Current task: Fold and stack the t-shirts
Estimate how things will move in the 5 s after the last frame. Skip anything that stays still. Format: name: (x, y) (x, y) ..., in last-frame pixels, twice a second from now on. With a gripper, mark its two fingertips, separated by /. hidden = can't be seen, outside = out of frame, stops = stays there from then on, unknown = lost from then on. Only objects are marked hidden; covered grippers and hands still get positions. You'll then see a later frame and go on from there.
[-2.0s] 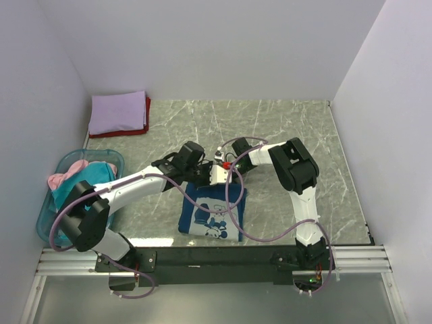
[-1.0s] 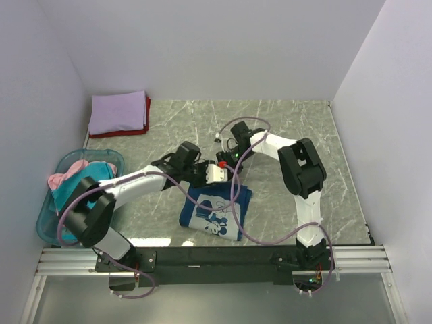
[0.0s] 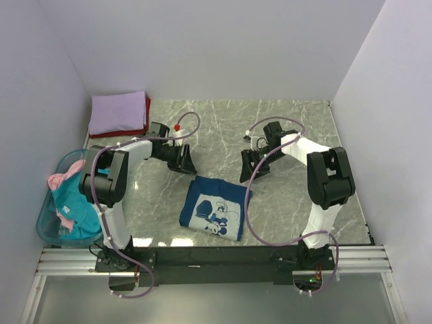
blue Mickey Mouse t-shirt: (215, 209) (215, 209) (215, 209) (216, 206) (218, 197) (217, 190) (217, 190) (217, 190) (219, 186) (219, 182) (220, 176)
robot's left gripper: (191, 173)/(197, 173) (194, 175)/(199, 174) (198, 177)/(200, 176) (196, 174)/(196, 174) (190, 167)/(190, 167) (190, 163)/(190, 163) (191, 163)/(191, 163) (191, 162)/(191, 162) (192, 161)/(192, 161) (192, 156)/(192, 156) (192, 149)/(193, 149)
robot's right gripper: (240, 181)/(248, 180) (235, 187)/(243, 185) (237, 190)/(242, 189) (244, 188)/(244, 188) (248, 179)/(248, 179) (246, 169)/(248, 169) (242, 168)/(247, 168) (241, 168)/(241, 168) (251, 158)/(251, 158) (251, 162)/(251, 162) (249, 153)/(251, 153)

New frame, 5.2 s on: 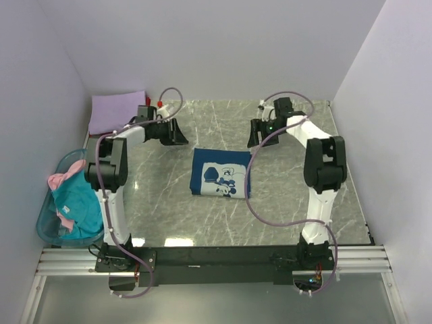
robot's left gripper: (184, 144)/(189, 143) (213, 152)/(213, 152) (200, 155)/(200, 155) (215, 172)/(215, 172) (199, 173)/(199, 173) (211, 186)/(211, 186) (202, 189)/(202, 189) (170, 153)/(175, 154) (120, 113)/(138, 113) (125, 137)/(142, 132) (135, 152)/(151, 147)
robot's right gripper: (248, 146)/(260, 146) (228, 154)/(230, 155) (236, 149)/(238, 151) (219, 175)/(220, 175) (235, 177)/(236, 177) (217, 190)/(217, 190) (229, 189)/(229, 190) (241, 162)/(248, 164) (199, 171)/(207, 164) (191, 189)/(195, 184) (193, 188)/(193, 188)

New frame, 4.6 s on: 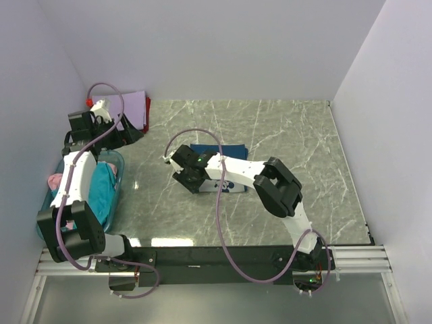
blue Mickey Mouse t-shirt: (217, 168) (217, 168) (218, 167) (218, 167) (215, 167) (211, 166) (198, 150) (179, 119) (156, 103) (154, 101) (151, 97)
robot's left gripper: (126, 140)/(142, 135) (146, 159)/(161, 154) (173, 174)/(185, 165) (188, 173)/(197, 162) (192, 168)/(197, 161) (198, 161)/(198, 161) (186, 142)/(186, 142) (168, 106)/(168, 106) (151, 88)/(151, 88) (149, 87)/(149, 87) (147, 80)/(147, 80)
robot's right gripper: (191, 191)/(195, 186) (194, 187)/(194, 187) (196, 181)/(196, 181) (195, 179)/(195, 179) (191, 172)/(191, 172) (188, 168)/(188, 168) (199, 162)/(214, 155) (224, 156)/(241, 150) stops

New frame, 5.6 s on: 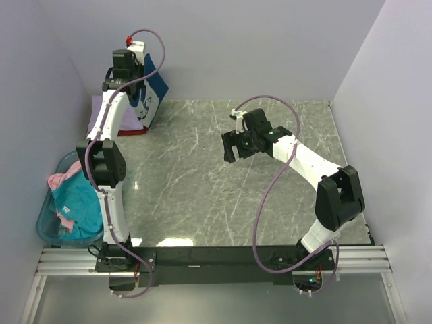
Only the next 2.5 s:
blue Mickey Mouse t-shirt: (148, 93) (135, 98) (129, 102) (123, 109) (119, 111) (119, 111)
robot's left gripper: (140, 79)/(140, 79) (124, 82)/(124, 82) (116, 88)/(116, 88) (98, 85)/(114, 87) (79, 73)/(104, 77) (136, 102)/(159, 108)
robot's right gripper: (225, 159)/(242, 153) (225, 159)/(242, 153) (225, 160)/(242, 154) (225, 161)/(242, 155) (234, 156)/(251, 151) (274, 140)/(293, 139)

